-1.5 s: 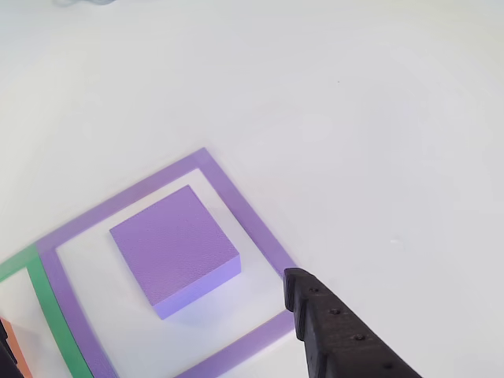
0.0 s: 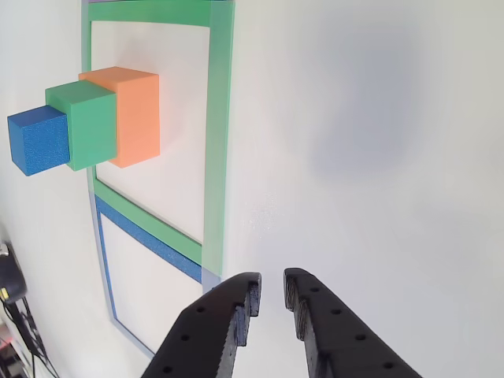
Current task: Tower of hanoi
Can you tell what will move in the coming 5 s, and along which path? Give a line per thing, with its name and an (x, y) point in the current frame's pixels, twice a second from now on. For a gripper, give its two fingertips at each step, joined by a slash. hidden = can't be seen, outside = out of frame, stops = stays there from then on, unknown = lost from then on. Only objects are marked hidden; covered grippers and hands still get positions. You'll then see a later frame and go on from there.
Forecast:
purple block: hidden hidden hidden hidden hidden hidden hidden (378, 0) (378, 154) (295, 139) (220, 126)
small blue cube: (39, 139) (39, 139) (39, 139) (39, 139) (38, 127) (39, 126) (126, 136) (221, 173) (201, 211) (143, 162) (34, 192)
black robot gripper: (252, 276)/(294, 272) (252, 276)/(294, 272) (252, 276)/(294, 272) (252, 276)/(294, 272) (252, 276)/(294, 272) (252, 276)/(294, 272) (252, 276)/(294, 272) (252, 276)/(294, 272) (202, 272)/(294, 272) (109, 276)/(294, 272) (23, 294)/(294, 272)

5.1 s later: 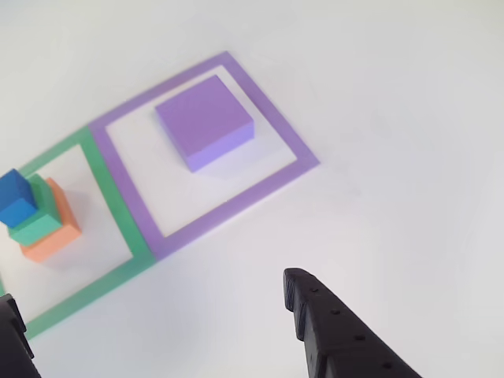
purple block: (205, 123) (167, 149) (129, 176) (125, 203) (124, 252) (129, 284) (154, 319) (175, 330) (182, 313) (186, 299) (186, 292)
black robot gripper: (6, 298)/(294, 272) (3, 311)/(294, 272) (0, 325)/(294, 272) (0, 331)/(294, 272) (0, 331)/(294, 272) (0, 331)/(294, 272) (0, 331)/(294, 272) (0, 330)/(294, 272) (0, 330)/(294, 272) (0, 321)/(294, 272) (3, 304)/(294, 272)

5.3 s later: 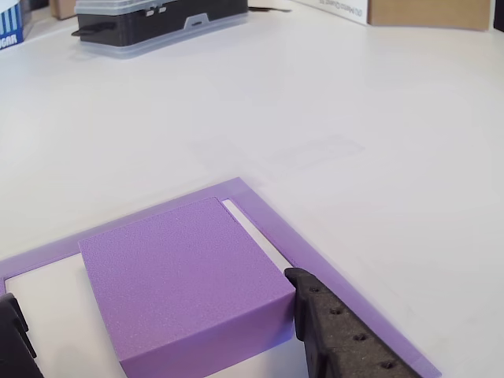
purple block: (186, 291) (187, 288) (195, 276) (195, 258) stops
small blue cube: hidden hidden hidden hidden hidden hidden hidden hidden (378, 246) (482, 302) hidden
black robot gripper: (6, 297)/(294, 272) (47, 286)/(294, 272) (96, 276)/(295, 272) stops

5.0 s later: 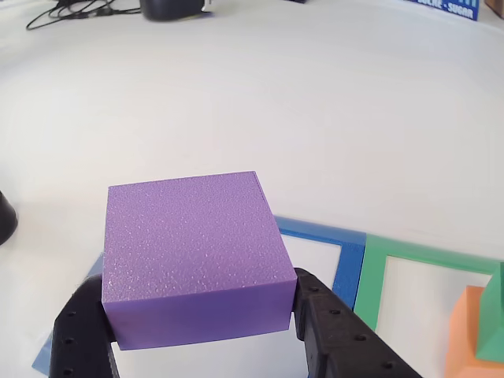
purple block: (196, 258) (196, 258) (195, 259) (195, 260) (188, 279) (161, 346) (128, 269) (91, 210) (4, 258) (0, 340) (0, 359)
small blue cube: hidden hidden hidden hidden hidden (486, 372) (369, 255) (257, 165) (172, 191) (174, 259) (184, 278)
black robot gripper: (100, 277)/(295, 272) (100, 277)/(295, 272) (97, 278)/(294, 272) (94, 278)/(294, 272) (32, 291)/(294, 272) (77, 282)/(294, 272) (178, 276)/(294, 272) (220, 274)/(294, 272) (72, 281)/(294, 272) (51, 285)/(294, 272) (50, 286)/(294, 272)

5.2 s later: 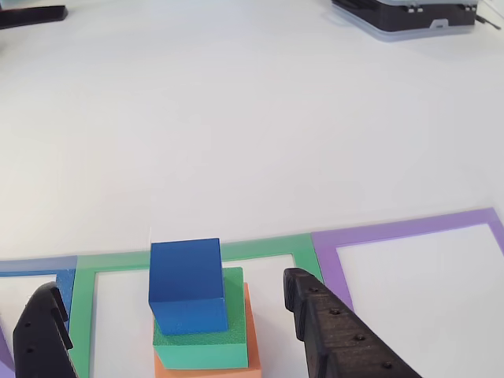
purple block: (0, 366) (0, 359) (0, 361) (0, 353) (0, 353) (0, 354) (3, 363) (77, 220) (157, 140) (194, 242) (223, 339)
small blue cube: (188, 286) (222, 295) (226, 299) (235, 291) (237, 291) (247, 292) stops
black robot gripper: (49, 286)/(294, 272) (49, 286)/(294, 272) (59, 284)/(294, 272) (102, 277)/(294, 272) (165, 272)/(294, 272) (197, 272)/(295, 272) stops

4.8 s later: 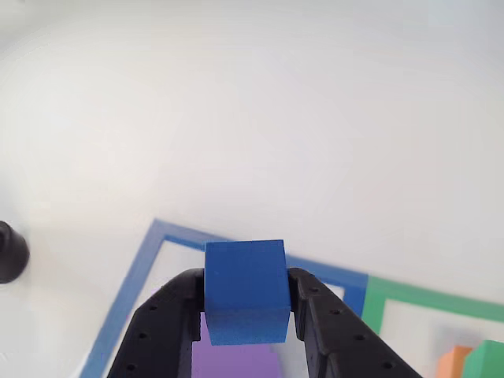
purple block: (219, 342) (230, 335) (228, 338) (232, 325) (218, 322) (177, 334) (132, 314) (72, 165) hidden hidden hidden
small blue cube: (247, 292) (247, 292) (247, 292) (246, 288) (225, 297) (176, 323) (125, 314) (63, 158) hidden hidden hidden
black robot gripper: (197, 272)/(295, 272) (197, 272)/(295, 272) (197, 272)/(295, 272) (181, 272)/(295, 272) (182, 273)/(294, 272) (208, 273)/(294, 272) (232, 274)/(294, 272) (246, 276)/(294, 272) (158, 284)/(294, 272) (70, 293)/(294, 272) (0, 299)/(294, 272)

